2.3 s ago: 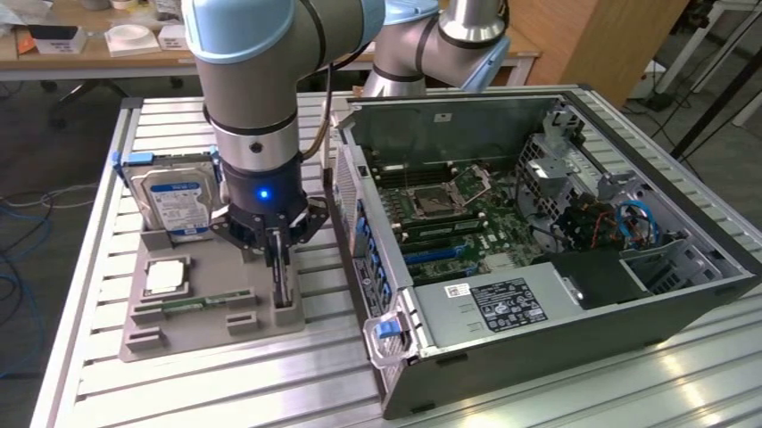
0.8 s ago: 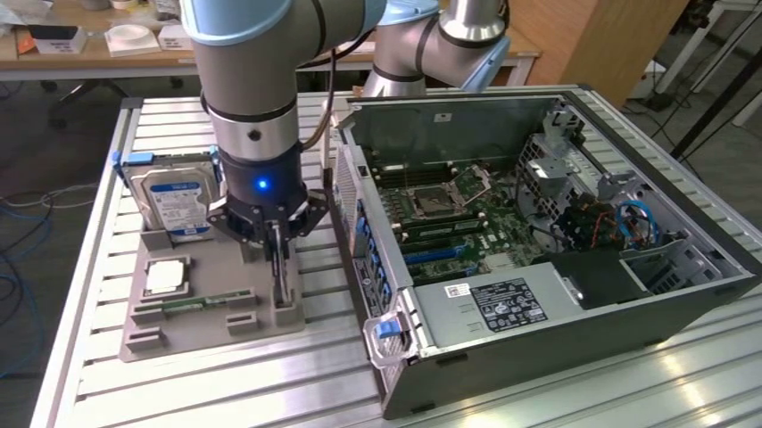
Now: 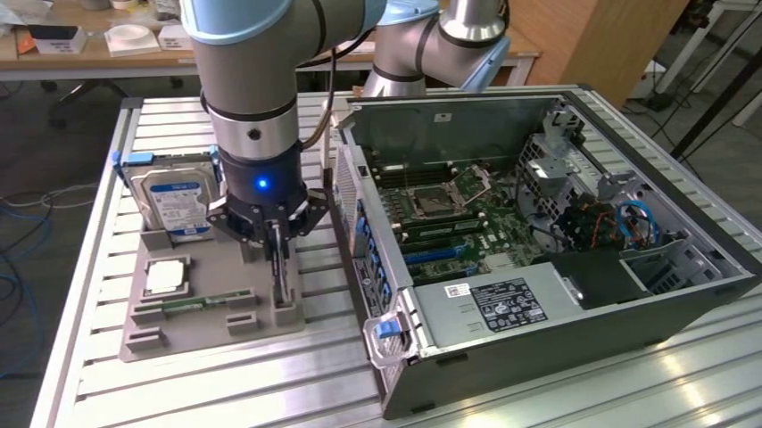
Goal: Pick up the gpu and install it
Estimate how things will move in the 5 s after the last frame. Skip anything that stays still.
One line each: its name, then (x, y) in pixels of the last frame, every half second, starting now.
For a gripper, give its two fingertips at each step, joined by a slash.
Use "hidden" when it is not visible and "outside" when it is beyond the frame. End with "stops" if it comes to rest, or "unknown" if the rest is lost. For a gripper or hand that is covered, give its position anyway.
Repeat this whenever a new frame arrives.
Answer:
graphics card: (277, 253) (277, 252) (277, 251) (276, 250) (276, 249) (276, 247) (276, 246) (275, 241) (275, 236) (274, 232) (273, 227)
gripper: (284, 255)/(271, 257) (284, 254)/(271, 255) (284, 253)/(271, 254) (284, 252)/(271, 254) (284, 252)/(271, 253) (284, 251)/(271, 253) (283, 248)/(270, 250) (283, 244)/(270, 246) (283, 239)/(269, 240) (282, 234)/(268, 235) (281, 228)/(267, 229)

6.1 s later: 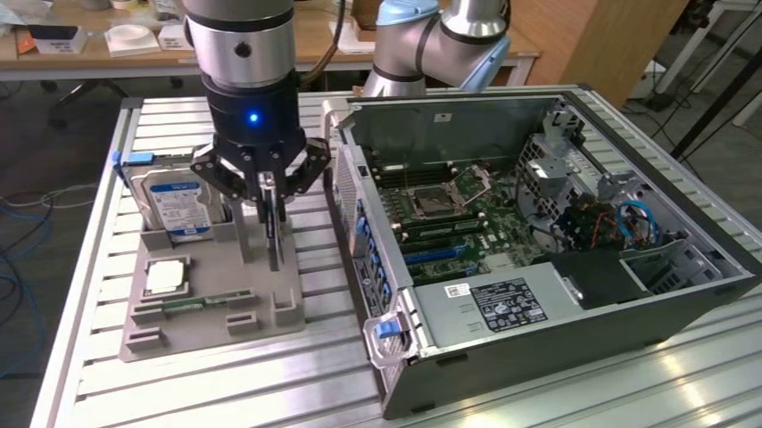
graphics card: (272, 216) (271, 213) (270, 210) (269, 205) (268, 200) (268, 197) (268, 193) (267, 189) (267, 186) (266, 181) (265, 174)
gripper: (280, 218)/(266, 220) (280, 215)/(265, 216) (279, 210)/(264, 212) (279, 207)/(264, 208) (279, 203)/(263, 204) (278, 199)/(263, 200) (278, 195)/(262, 196) (277, 192)/(262, 193) (277, 189)/(261, 190) (277, 185)/(261, 186) (276, 179)/(260, 180)

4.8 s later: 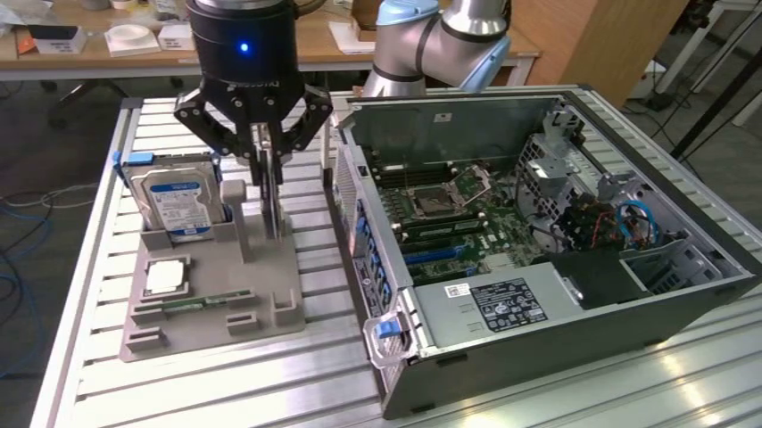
graphics card: (265, 177) (264, 168) (263, 160) (262, 154) (262, 148) (261, 142) (260, 135) (260, 128) stops
gripper: (276, 182)/(260, 183) (276, 174)/(259, 175) (275, 165)/(258, 166) (274, 157)/(257, 158) (273, 149)/(256, 150) (273, 146)/(255, 147) (272, 141)/(254, 142) (271, 133)/(253, 134) stops

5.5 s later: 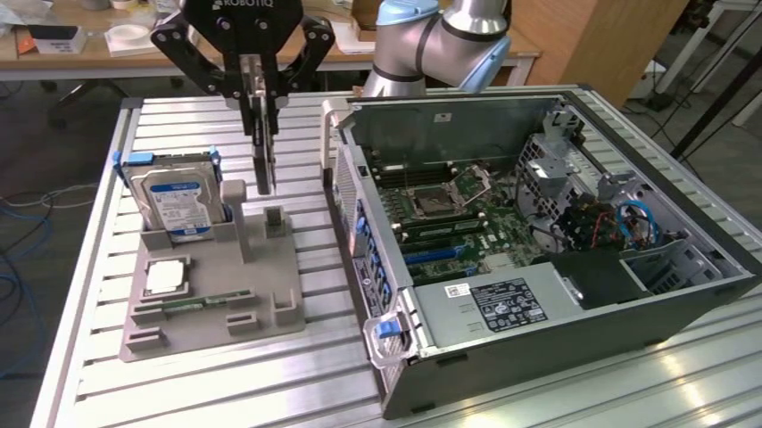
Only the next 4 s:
graphics card: (260, 124) (264, 123) (267, 123) (270, 122) (271, 122) (273, 122) (276, 122) (280, 122) (285, 122)
gripper: (271, 132)/(253, 133) (276, 131)/(258, 132) (279, 131)/(261, 132) (280, 131)/(262, 132) (281, 131)/(263, 132) (282, 132)/(264, 132) (283, 132)/(265, 132) (289, 131)/(271, 132) (294, 131)/(276, 132)

